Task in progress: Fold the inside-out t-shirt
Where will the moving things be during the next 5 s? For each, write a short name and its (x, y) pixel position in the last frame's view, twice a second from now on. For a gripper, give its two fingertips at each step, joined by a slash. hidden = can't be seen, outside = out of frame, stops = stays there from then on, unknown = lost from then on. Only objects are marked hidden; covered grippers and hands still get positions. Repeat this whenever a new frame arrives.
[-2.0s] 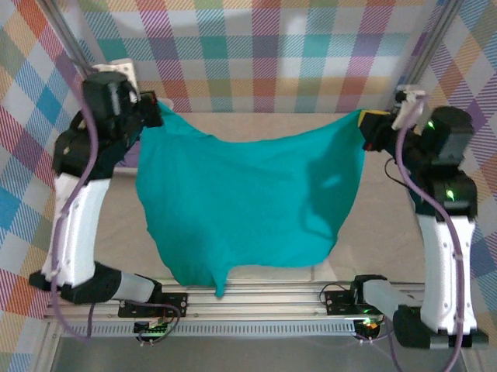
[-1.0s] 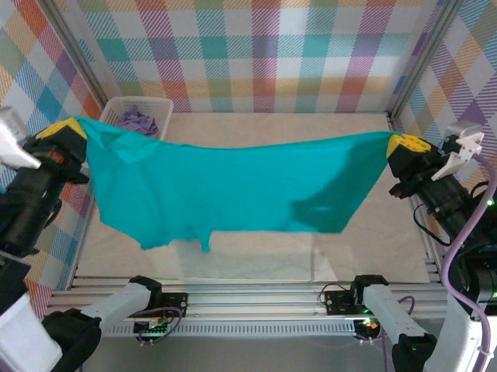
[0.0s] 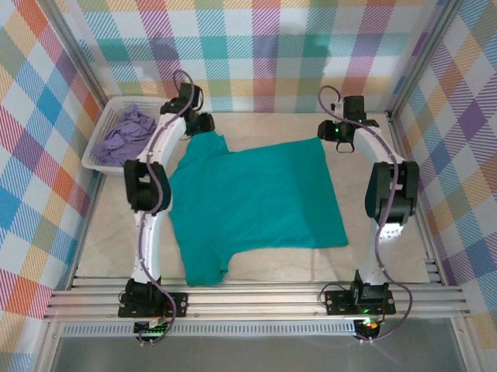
teal t-shirt: (250, 203) (250, 203) (250, 203) (249, 194) (248, 184) (248, 184) (248, 184) (248, 184) (248, 186) (248, 184) (248, 176)
robot's left gripper: (198, 129)/(210, 126) (192, 179)/(207, 174) (196, 159)/(210, 152) (204, 143)/(216, 137) (197, 154)/(213, 146) (180, 216)/(197, 208) (177, 234)/(196, 225) (182, 256)/(196, 251) (186, 260)/(192, 258) (187, 253)/(187, 253) (183, 204)/(183, 204)
robot's right gripper: (320, 132)/(328, 132) (295, 175)/(304, 177) (296, 154)/(303, 158) (302, 143)/(309, 148) (313, 154)/(323, 158) (336, 224)/(345, 229) (338, 229)/(341, 231) (335, 226)/(335, 226) (335, 225)/(335, 225) (336, 223)/(336, 223) (334, 197)/(334, 197)

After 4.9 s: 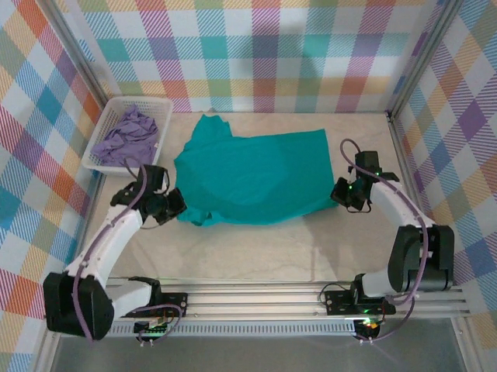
teal t-shirt: (248, 177) (248, 172) (248, 168) stops
robot's left gripper: (183, 208)/(183, 208) (185, 186)/(185, 185) (187, 172)/(187, 171) (178, 177)/(189, 170) (184, 198)/(195, 190) (185, 200)/(196, 193) (186, 201)/(196, 193) (186, 202)/(196, 195) (187, 200)/(197, 193) (186, 196)/(197, 189) (193, 182)/(204, 174)
robot's right gripper: (335, 198)/(335, 198) (331, 188)/(331, 188) (330, 181)/(331, 182) (319, 165)/(332, 169) (222, 175)/(232, 171) (212, 168)/(222, 165) (211, 172)/(218, 170) (216, 171)/(217, 171) (224, 159)/(224, 159) (243, 162)/(250, 162) (310, 182)/(318, 185)

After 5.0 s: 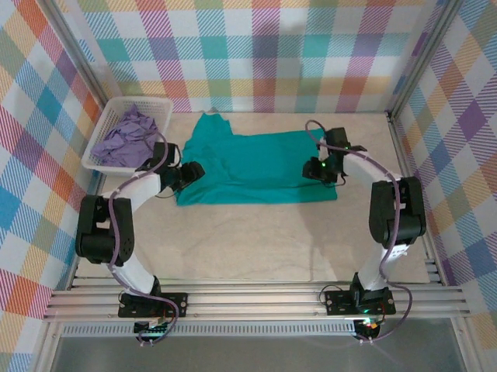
teal t-shirt: (249, 165) (251, 170) (253, 202) stops
robot's left gripper: (191, 181)/(202, 174) (194, 197)/(205, 190) (187, 223)/(199, 215) (192, 167)/(206, 159) (196, 160)/(210, 155) (197, 147)/(211, 144) (197, 145)/(212, 141) (200, 143)/(211, 141) (204, 141)/(204, 141) (198, 136)/(198, 136) (183, 153)/(183, 152)
robot's right gripper: (304, 175)/(312, 177) (316, 197)/(324, 200) (324, 219)/(333, 224) (321, 163)/(332, 167) (321, 158)/(331, 161) (323, 158)/(333, 161) (325, 157)/(331, 159) (327, 159)/(327, 159) (328, 158)/(328, 158) (329, 150)/(329, 150) (338, 163)/(338, 163)

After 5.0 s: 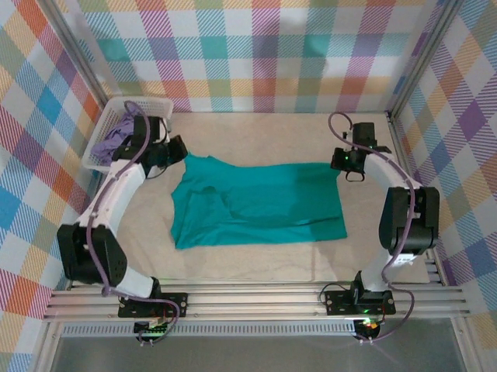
teal t-shirt: (255, 204) (256, 209) (257, 215) stops
robot's left gripper: (183, 151)/(183, 151) (181, 187)/(181, 187) (186, 219)/(186, 219) (186, 213)/(199, 207) (205, 196)/(213, 194) (212, 197)/(213, 197) (218, 235)/(229, 233) (201, 216)/(207, 213) (193, 230)/(202, 226) (170, 215)/(194, 204) (174, 220)/(198, 212)
robot's right gripper: (337, 162)/(337, 162) (339, 186)/(339, 186) (328, 192)/(337, 195) (287, 193)/(296, 192) (286, 193)/(295, 193) (286, 194)/(295, 193) (283, 195)/(292, 195) (224, 215)/(228, 214) (234, 227)/(238, 227) (229, 218)/(236, 215) (235, 225)/(242, 222)

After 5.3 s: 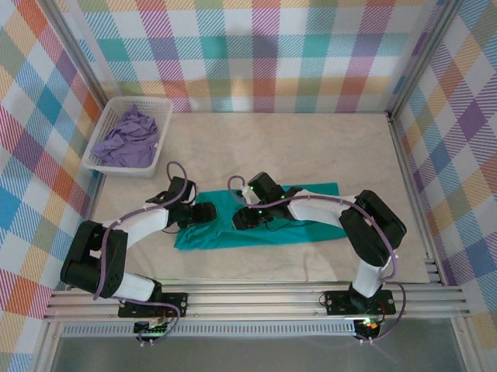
teal t-shirt: (258, 217) (263, 216) (239, 209) (226, 208) (218, 210) (211, 211) (216, 210) (224, 211) (238, 217) stops
robot's left gripper: (195, 219)/(213, 215) (207, 217)/(208, 217) (187, 203)/(188, 203) (133, 186)/(133, 186) (189, 186)/(190, 187) (219, 196)/(238, 201) (179, 213)/(195, 207) (223, 238)/(240, 235) (217, 180)/(236, 175) (223, 179)/(240, 178) (236, 184)/(241, 184)
robot's right gripper: (235, 225)/(242, 222) (238, 221)/(245, 218) (266, 200)/(275, 198) (268, 199)/(276, 197) (276, 200)/(285, 198) (284, 200)/(294, 199) (230, 228)/(238, 225) (263, 204)/(271, 204) (278, 188)/(293, 190) (270, 199)/(284, 202) (267, 197)/(276, 200)

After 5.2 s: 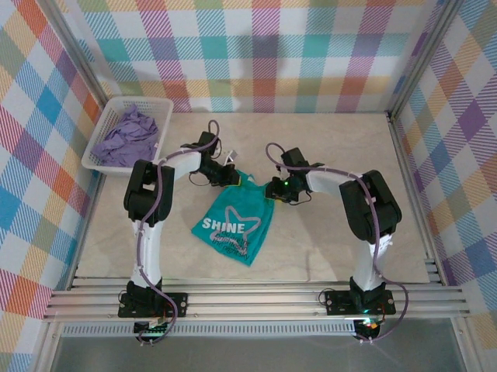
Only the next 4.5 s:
teal t-shirt: (238, 219) (236, 211) (241, 165) (246, 144) (247, 183) (246, 204) (245, 206) (244, 206) (243, 205) (302, 181)
robot's left gripper: (237, 184)/(238, 184) (222, 180)/(222, 180) (221, 161)/(221, 161) (220, 118)/(220, 118) (229, 202)/(230, 202) (216, 207)/(218, 206) (195, 202)/(213, 198) (214, 213)/(229, 209) (216, 212)/(229, 209) (196, 204)/(212, 200)
robot's right gripper: (267, 197)/(272, 198) (266, 183)/(266, 183) (266, 155)/(266, 155) (274, 114)/(274, 114) (279, 186)/(279, 186) (263, 183)/(263, 183) (268, 181)/(278, 182) (258, 197)/(271, 200) (257, 199)/(260, 200) (315, 177)/(318, 178)

